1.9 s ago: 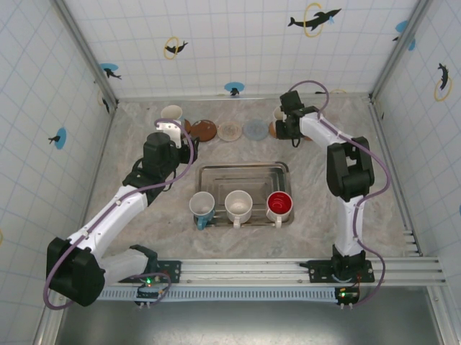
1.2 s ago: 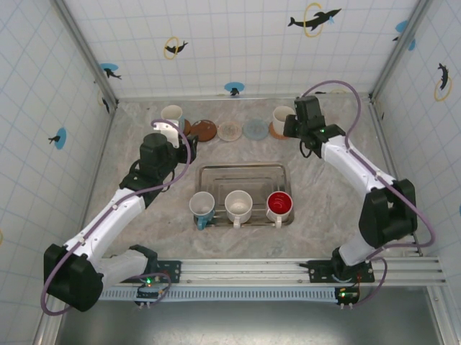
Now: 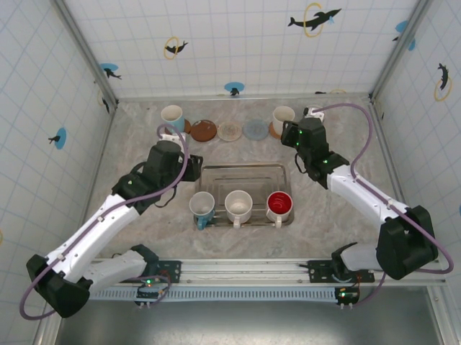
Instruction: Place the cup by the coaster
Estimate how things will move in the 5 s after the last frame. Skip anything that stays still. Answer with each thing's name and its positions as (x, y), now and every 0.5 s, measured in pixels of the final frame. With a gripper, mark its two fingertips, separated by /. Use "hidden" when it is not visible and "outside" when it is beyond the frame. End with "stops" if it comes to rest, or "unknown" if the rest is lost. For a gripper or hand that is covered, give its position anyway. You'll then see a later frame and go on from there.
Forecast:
blue mug: (202, 208) (202, 208) (202, 208) (202, 208) (202, 208) (202, 208) (203, 207) (204, 207) (202, 199) (201, 174) (200, 145)
robot's left gripper: (187, 159)/(201, 159) (187, 183)/(201, 185) (189, 200)/(202, 203) (188, 216)/(201, 218) (191, 218)/(204, 220) (194, 220)/(206, 222) (197, 221)/(207, 222) (200, 222)/(203, 222) (198, 219)/(201, 219) (202, 196)/(205, 197) (198, 165)/(201, 164)

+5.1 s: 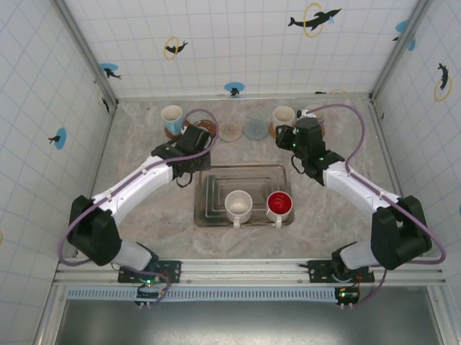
blue mug: (200, 139) (198, 117) hidden hidden hidden hidden hidden hidden (201, 121) stops
robot's left gripper: (199, 159)/(202, 159) (199, 134)/(202, 133) (201, 125)/(204, 124) (199, 131)/(202, 131) (199, 132)/(202, 132) (199, 134)/(202, 134) (198, 133)/(204, 133) (195, 134)/(205, 134) (187, 124)/(199, 123) (183, 129)/(198, 128) (190, 132)/(207, 133)
robot's right gripper: (278, 128)/(288, 131) (279, 128)/(289, 131) (280, 130)/(289, 134) (279, 130)/(288, 133) (278, 130)/(287, 134) (278, 131)/(287, 134) (278, 130)/(287, 133) (277, 130)/(286, 133) (275, 128)/(286, 132) (271, 130)/(284, 133) (262, 135)/(277, 136)

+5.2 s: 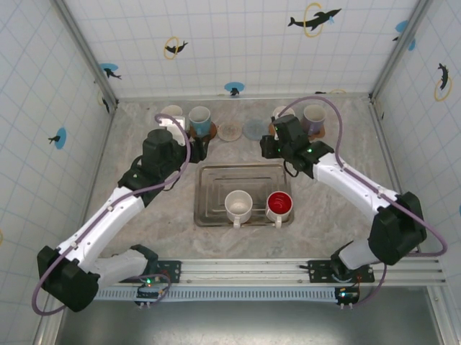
white mug with red interior: (279, 207) (279, 207) (279, 207) (279, 207) (278, 206) (277, 205) (277, 204) (277, 195) (273, 179) (265, 153) (259, 133)
robot's right gripper: (261, 143)/(277, 142) (275, 176)/(292, 172) (280, 204)/(295, 203) (273, 214)/(287, 213) (271, 217)/(283, 216) (272, 219)/(279, 218) (275, 218)/(279, 217) (277, 214)/(281, 213) (274, 194)/(278, 193) (264, 169)/(267, 168) (260, 145)/(264, 145)

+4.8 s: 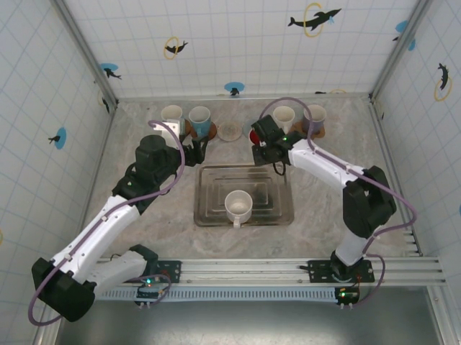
white mug with red interior: (261, 140) (256, 122) stops
robot's right gripper: (261, 155)/(264, 155) (257, 136)/(260, 135) (257, 129)/(261, 129) (258, 131)/(262, 130) (257, 130)/(260, 129) (257, 132)/(260, 131) (257, 131)/(260, 131) (257, 133)/(260, 132) (257, 133)/(260, 132) (254, 133)/(261, 132) (256, 127)/(265, 126)

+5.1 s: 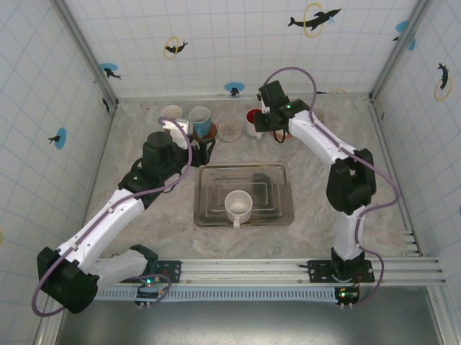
wide white mug: (238, 207) (238, 207) (238, 207) (238, 207) (238, 207) (238, 207) (238, 207) (239, 207) (241, 206) (237, 201) (231, 185)
robot's left gripper: (194, 137)/(214, 141) (212, 151)/(230, 157) (224, 183)/(241, 191) (225, 200)/(243, 208) (226, 212)/(241, 218) (228, 217)/(241, 222) (230, 219)/(239, 222) (231, 220)/(240, 224) (233, 221)/(237, 223) (229, 219)/(233, 220) (226, 206)/(230, 207)
robot's right gripper: (257, 124)/(266, 123) (264, 131)/(276, 131) (274, 138)/(285, 140) (278, 142)/(289, 144) stops

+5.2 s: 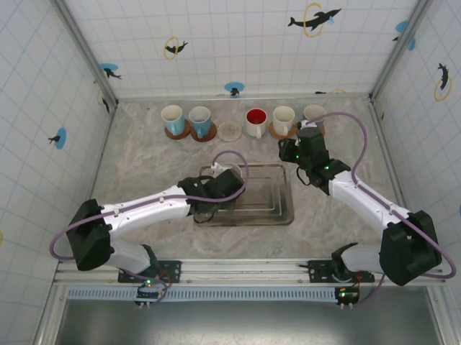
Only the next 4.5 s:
wide white mug: (229, 178) (226, 149) (225, 127) (225, 121) (225, 116) (227, 119) stops
robot's left gripper: (224, 195)/(228, 195) (221, 166)/(225, 166) (223, 146)/(226, 146) (223, 137)/(227, 138) (223, 130)/(227, 130) (225, 133)/(228, 133) (225, 134)/(229, 134) (225, 133)/(229, 134) (224, 131)/(233, 132) (218, 128)/(229, 129)

